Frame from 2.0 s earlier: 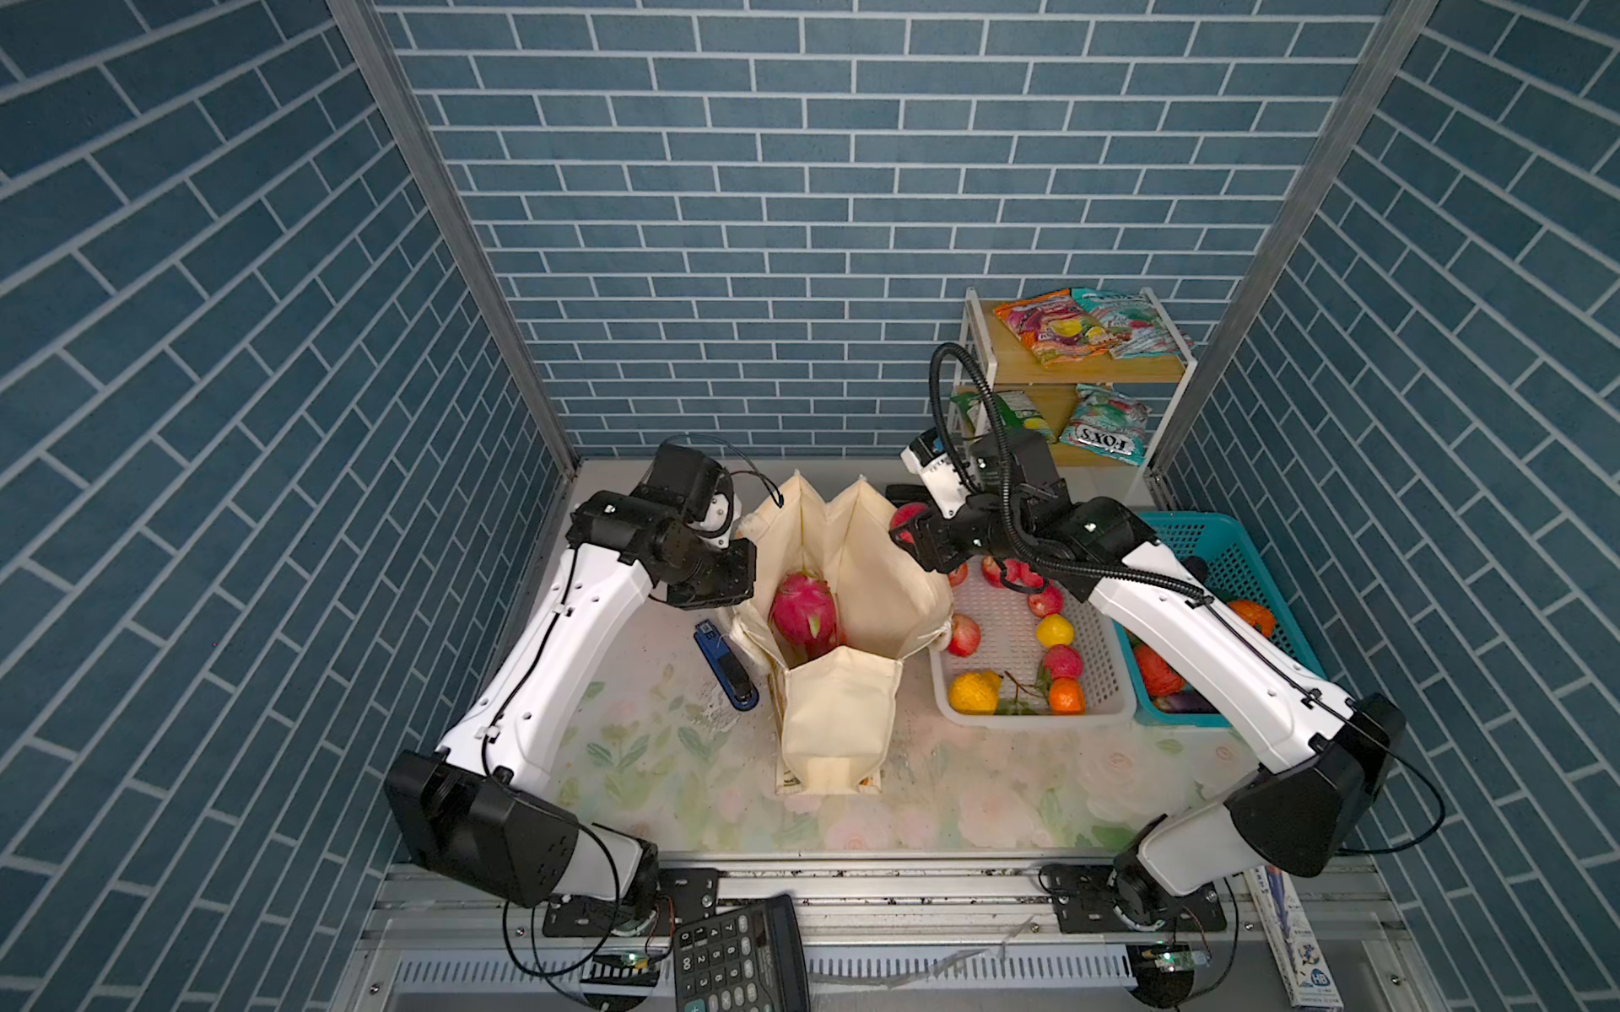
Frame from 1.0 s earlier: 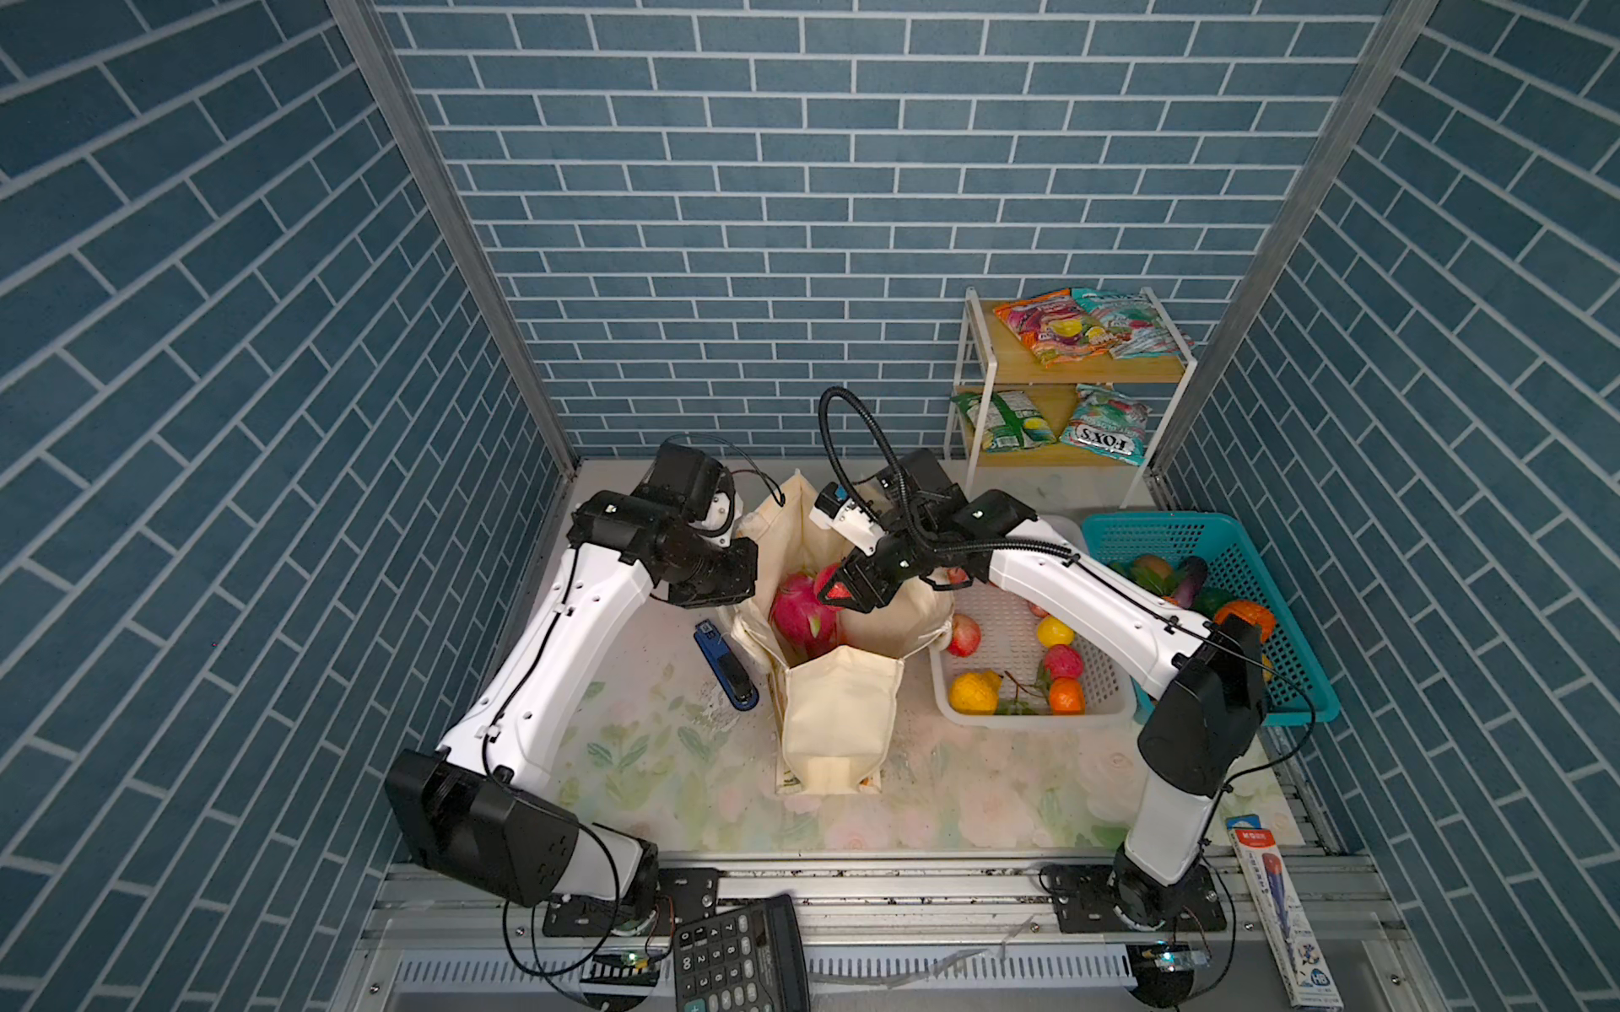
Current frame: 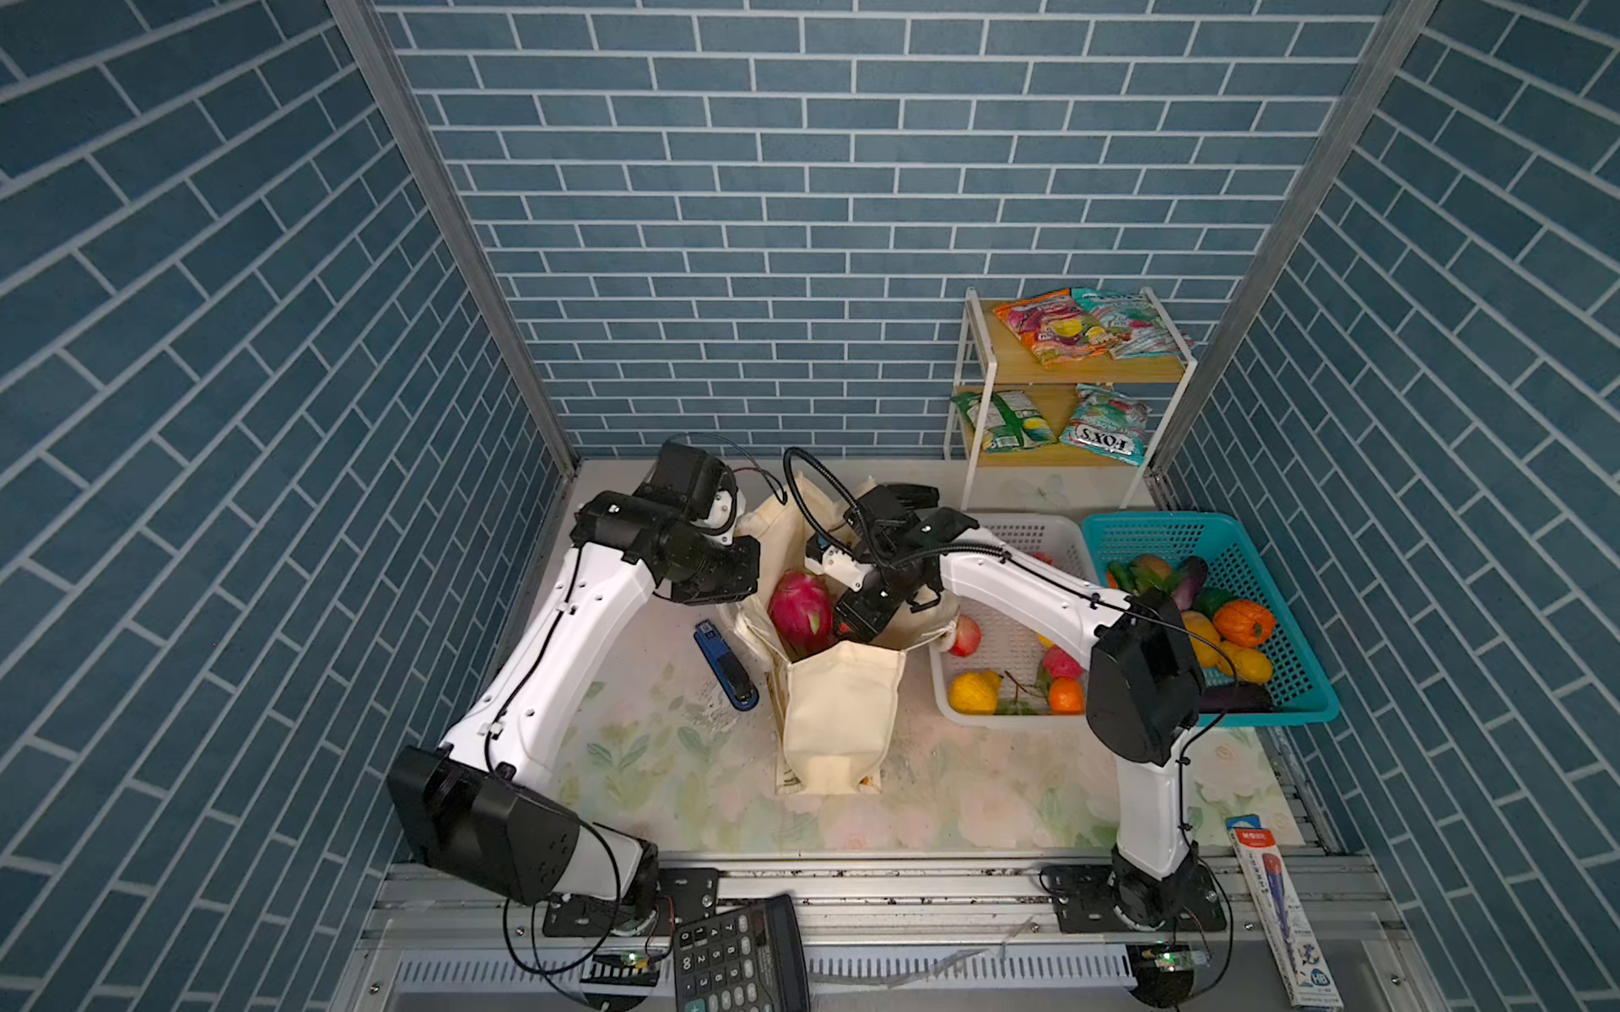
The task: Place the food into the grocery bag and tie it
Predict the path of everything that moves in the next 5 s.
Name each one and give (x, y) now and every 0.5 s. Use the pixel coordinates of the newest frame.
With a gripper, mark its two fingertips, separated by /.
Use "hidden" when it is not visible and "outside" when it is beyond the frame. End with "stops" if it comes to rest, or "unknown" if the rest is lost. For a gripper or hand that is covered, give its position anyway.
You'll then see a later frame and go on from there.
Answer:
robot's right gripper: (835, 635)/(854, 610) (831, 648)/(864, 604) (821, 576)/(862, 531) (923, 516)/(989, 477) (1053, 537)/(1131, 536) (1139, 566)/(1207, 607) (1177, 626)/(1220, 686) (1165, 635)/(1202, 689) (1155, 639)/(1194, 690) (1149, 641)/(1188, 692) (1145, 646)/(1181, 694)

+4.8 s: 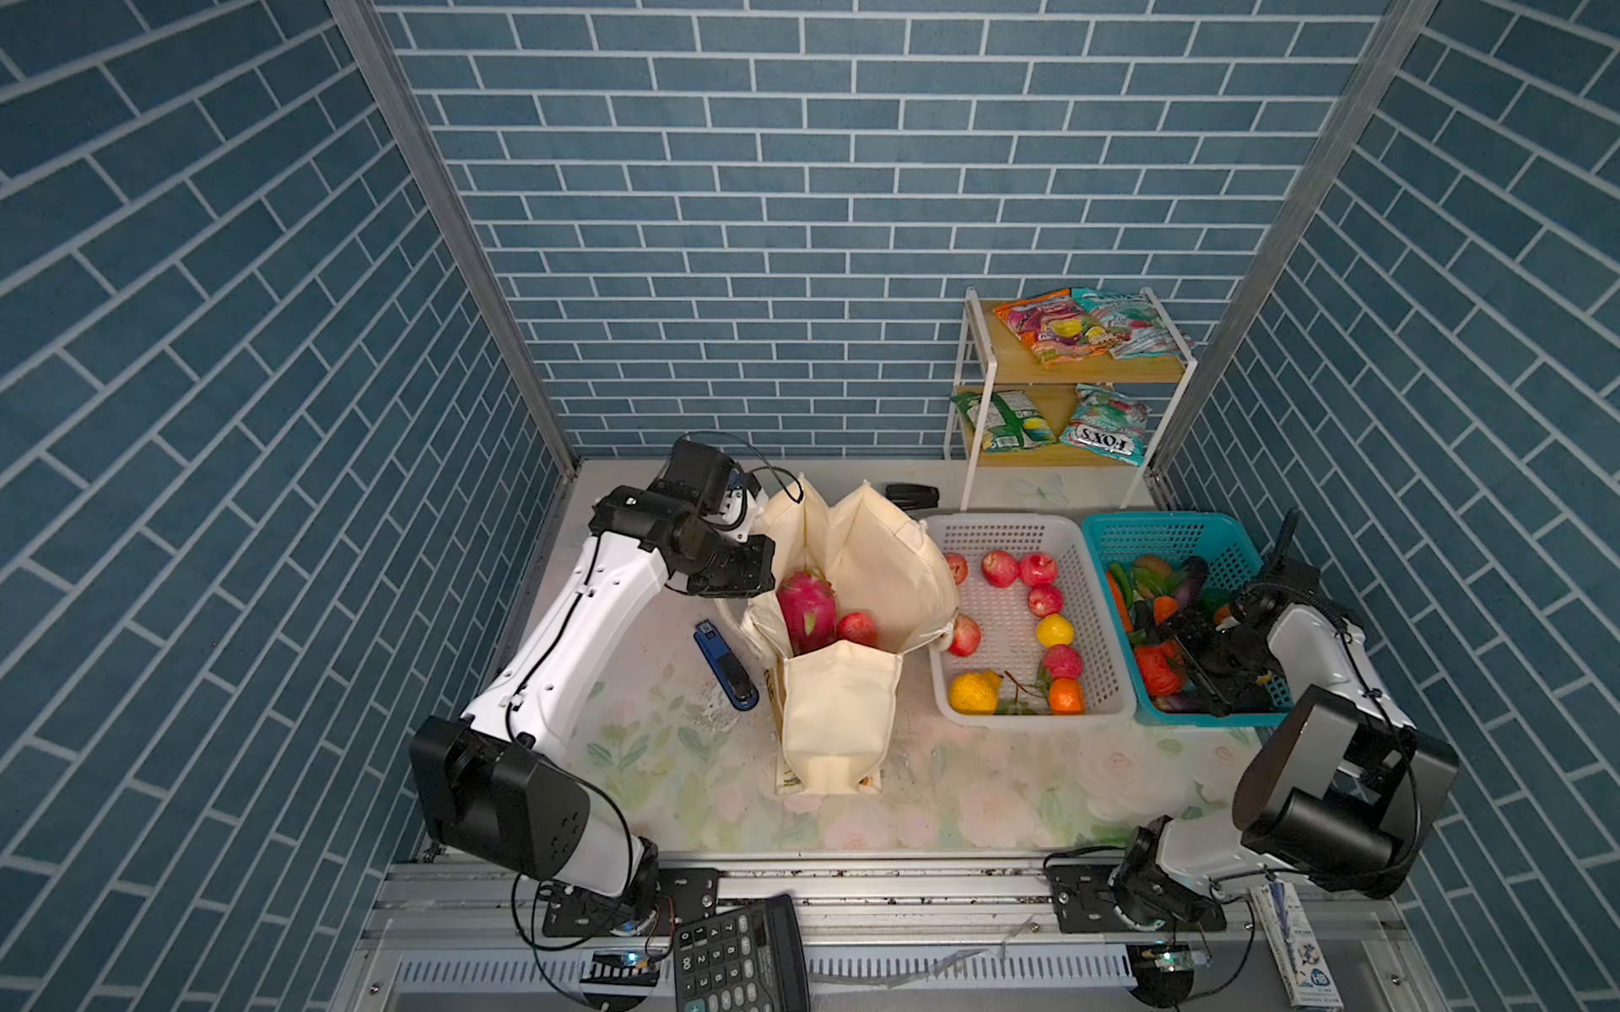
red tomato: (1159, 670) (1162, 670) (1163, 670) (1172, 658) (1185, 602) (1057, 542) (907, 519) (851, 597) (849, 627) hidden hidden
robot's right gripper: (1146, 645)/(1184, 695) (1145, 644)/(1180, 693) (1146, 647)/(1175, 689) (1159, 638)/(1186, 681) (1190, 574)/(1217, 617) (1068, 512)/(1104, 541) (886, 504)/(927, 499) (817, 600)/(851, 578) (832, 630)/(861, 604) (827, 644)/(855, 618) (814, 645)/(854, 606)

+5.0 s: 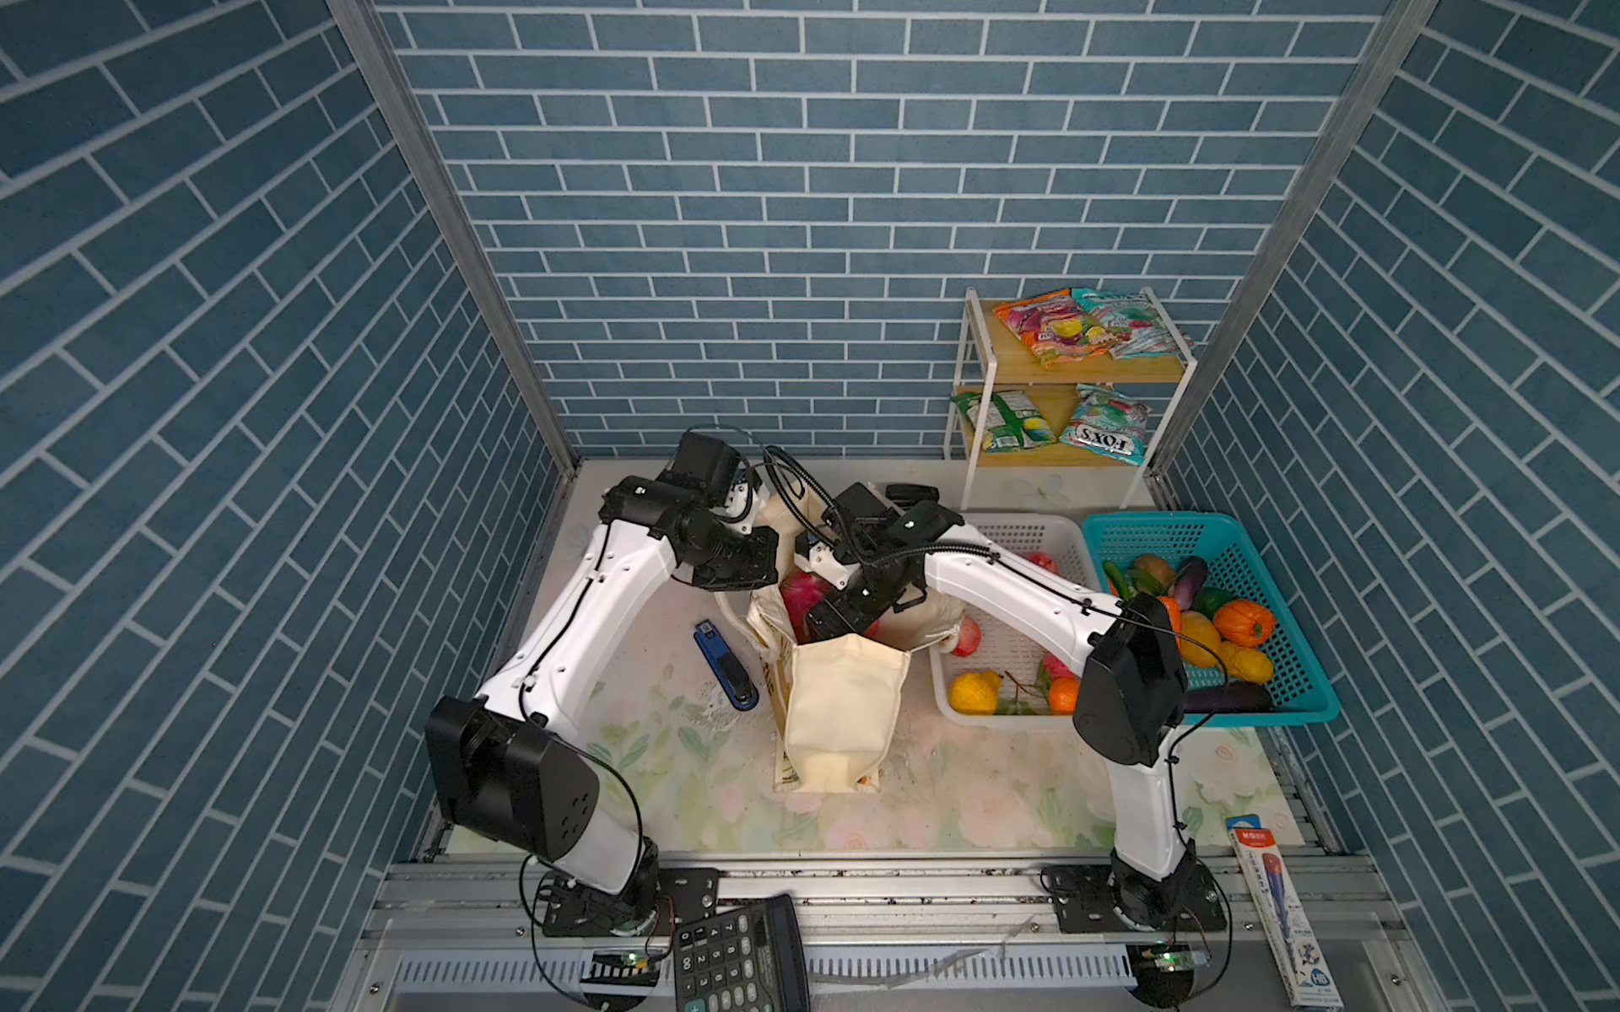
robot's right gripper: (814, 645)/(854, 607) (823, 627)/(866, 586) (880, 534)/(935, 495) (1048, 503)/(1123, 504) (1204, 550)/(1270, 598) (1266, 573)/(1301, 640) (1301, 592)/(1315, 661) (1270, 586)/(1285, 647) (1260, 583)/(1277, 640) (1245, 588)/(1263, 644) (1241, 586)/(1256, 637)

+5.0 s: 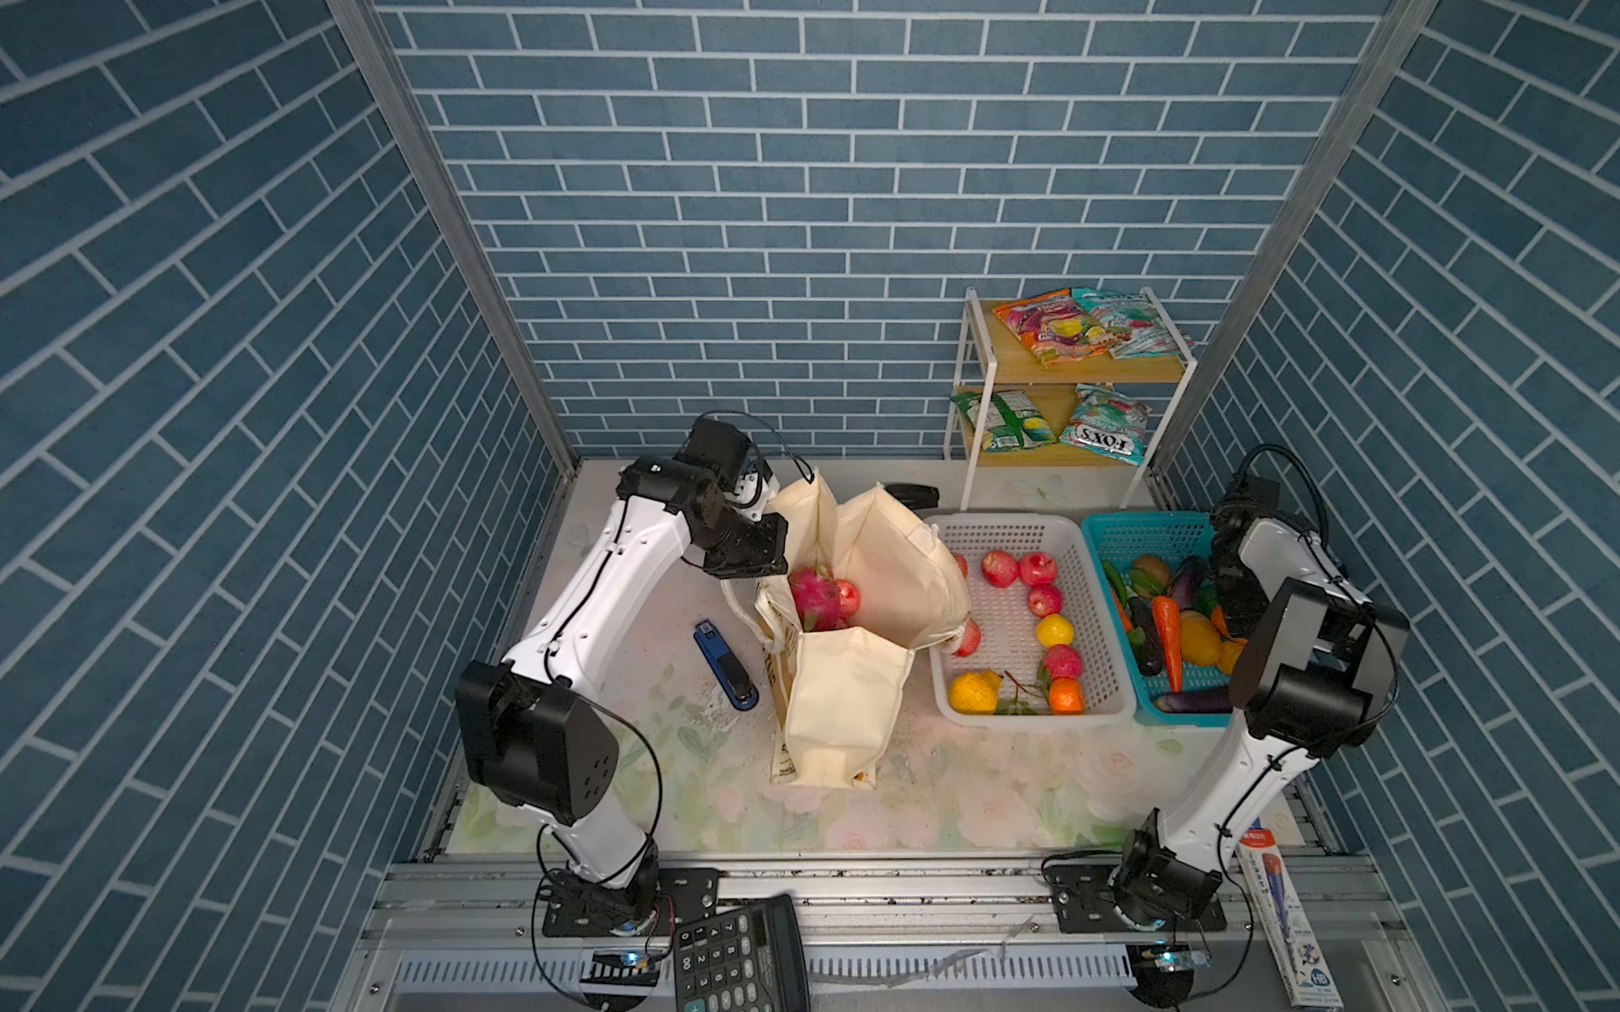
small orange pumpkin: (1238, 620) (1238, 618) (1233, 600) (1196, 550) hidden (901, 506) (874, 534) (859, 570) (862, 601) (864, 621) (864, 623)
robot's right gripper: (1240, 586)/(1256, 637) (1241, 589)/(1254, 634) (1241, 576)/(1252, 615) (1207, 523)/(1228, 563) (1096, 484)/(1133, 513) (926, 476)/(970, 472) (846, 540)/(881, 516) (827, 590)/(857, 565) (826, 623)/(855, 598) (814, 630)/(852, 595) (817, 619)/(861, 575)

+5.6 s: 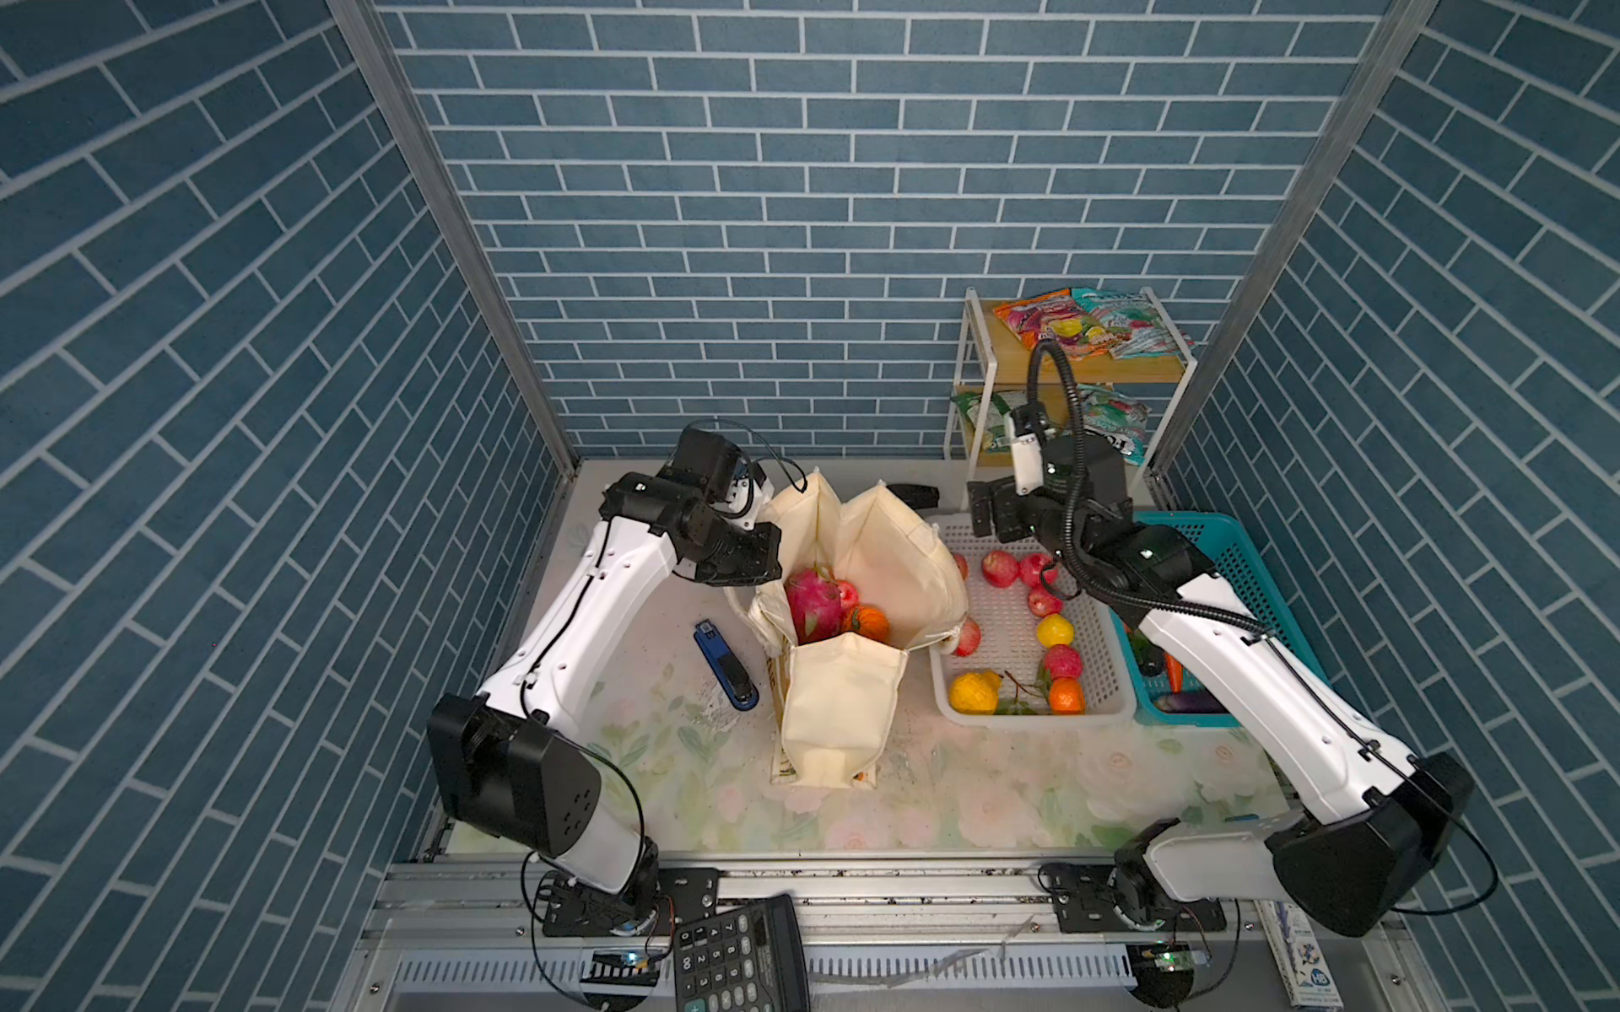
oblong yellow vegetable: hidden (1202, 640) (1202, 640) (1202, 640) (1201, 640) (1200, 640) (1200, 640) (1205, 633) (1214, 615) (1157, 564) (1008, 531)
robot's right gripper: (971, 486)/(1040, 468) (1170, 531)/(1239, 563) (1216, 587)/(1253, 642) (1198, 602)/(1234, 663) (1192, 610)/(1225, 668) (1188, 611)/(1220, 668) (1185, 613)/(1213, 669) (1192, 620)/(1208, 658) (1223, 590)/(1239, 632) (1151, 546)/(1179, 582) (996, 505)/(1034, 516)

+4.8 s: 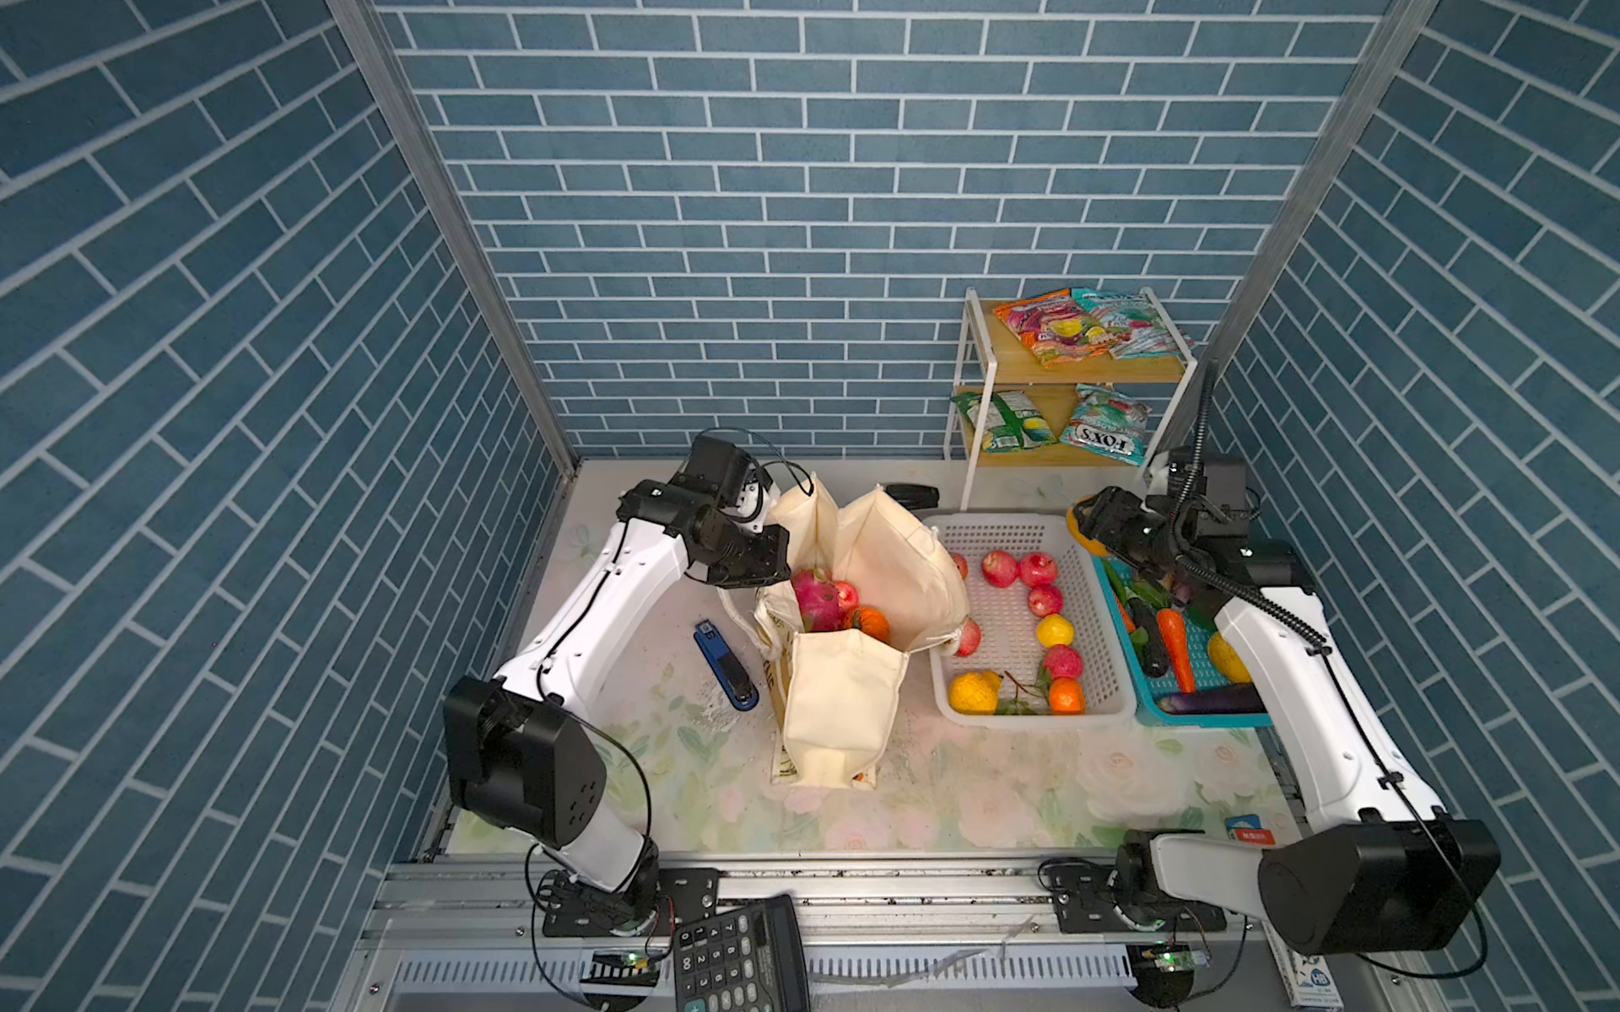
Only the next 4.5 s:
oblong yellow vegetable: (1088, 529) (918, 533) (847, 576) (838, 605) (840, 620) stops
robot's right gripper: (1077, 509)/(1112, 533) (895, 517)/(934, 511) (829, 581)/(864, 562) (822, 603)/(855, 585) (816, 625)/(864, 597) (822, 596)/(871, 562) (905, 498)/(970, 473) (1050, 502)/(1117, 510) (1111, 441)/(1161, 475) (1169, 309)/(1192, 352)

